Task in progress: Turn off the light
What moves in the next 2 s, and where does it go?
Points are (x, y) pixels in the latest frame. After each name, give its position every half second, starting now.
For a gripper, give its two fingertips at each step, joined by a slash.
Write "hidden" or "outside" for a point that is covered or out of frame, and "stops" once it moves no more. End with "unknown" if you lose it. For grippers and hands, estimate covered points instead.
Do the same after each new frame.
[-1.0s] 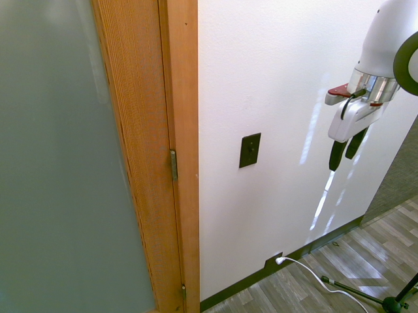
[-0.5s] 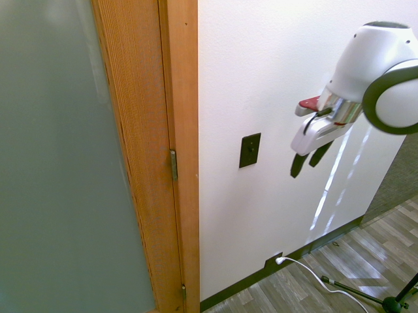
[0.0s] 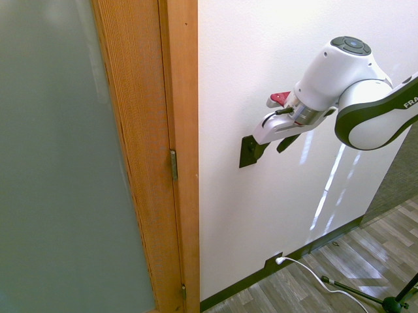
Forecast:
robot gripper: (255, 159)/(279, 152) (251, 156)/(270, 150) (250, 155)/(261, 151) (251, 155)/(254, 154) (250, 160)/(252, 158)

